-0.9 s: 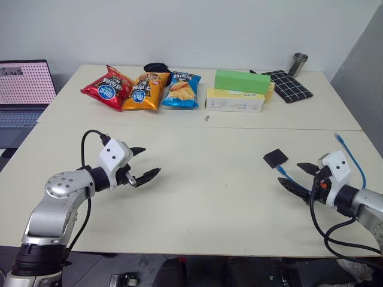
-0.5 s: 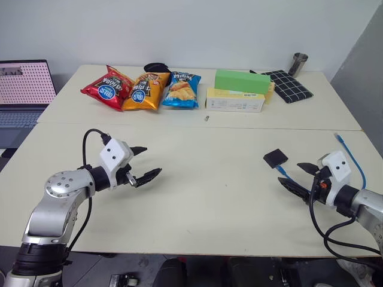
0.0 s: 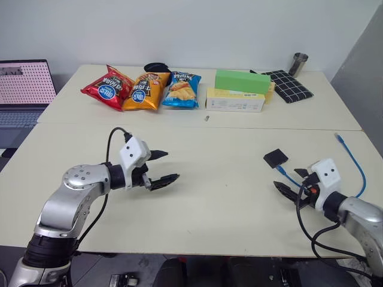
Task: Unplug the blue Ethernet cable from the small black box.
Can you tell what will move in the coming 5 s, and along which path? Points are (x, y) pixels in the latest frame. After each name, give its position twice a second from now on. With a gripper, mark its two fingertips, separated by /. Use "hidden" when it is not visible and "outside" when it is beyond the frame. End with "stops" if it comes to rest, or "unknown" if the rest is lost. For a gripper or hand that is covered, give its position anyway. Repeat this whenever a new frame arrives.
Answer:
small black box: (275, 158) (275, 158) (268, 160) (236, 167) (211, 160) (205, 160) (207, 164) (209, 167) (211, 170) (209, 173) (208, 175)
blue Ethernet cable: (330, 177) (330, 177) (326, 176) (308, 169) (284, 163) (279, 162) (279, 164) (279, 166) (279, 168) (278, 170) (278, 171)
left gripper: (168, 154)/(180, 175) (192, 160)/(199, 186) (191, 162)/(197, 187) (189, 163)/(197, 182) (199, 155)/(207, 167) (206, 155)/(210, 165) (209, 159)/(211, 169) (211, 163)/(212, 173) (213, 166)/(212, 176) (212, 169)/(211, 179) (211, 171)/(210, 181)
right gripper: (294, 170)/(274, 182) (290, 168)/(273, 178) (277, 168)/(272, 174) (250, 170)/(250, 174) (226, 158)/(228, 164) (220, 158)/(222, 164) (220, 161)/(221, 171) (221, 163)/(219, 177) (221, 164)/(218, 181) (221, 171)/(218, 181) (220, 178)/(219, 182)

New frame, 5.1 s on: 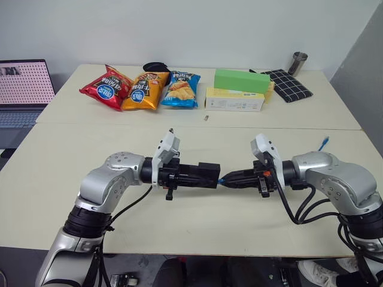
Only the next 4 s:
small black box: (209, 176) (210, 176) (210, 176) (211, 176) (210, 181) (200, 178) (188, 163) (170, 141) (158, 141)
blue Ethernet cable: (278, 172) (278, 172) (278, 172) (278, 172) (278, 174) (282, 172) (291, 165) (294, 163) (294, 163)
left gripper: (211, 172)/(211, 182) (212, 173)/(211, 183) (213, 173)/(212, 183) (214, 173)/(212, 183) (213, 178)/(212, 189) (203, 175)/(203, 185) (190, 160)/(191, 168) (169, 139)/(176, 146) (153, 140)/(166, 147)
right gripper: (221, 178)/(220, 184) (221, 178)/(219, 187) (221, 178)/(219, 191) (221, 179)/(219, 190) (221, 184)/(219, 192) (230, 174)/(226, 182) (241, 144)/(232, 155) (236, 138)/(227, 153) (228, 140)/(219, 157)

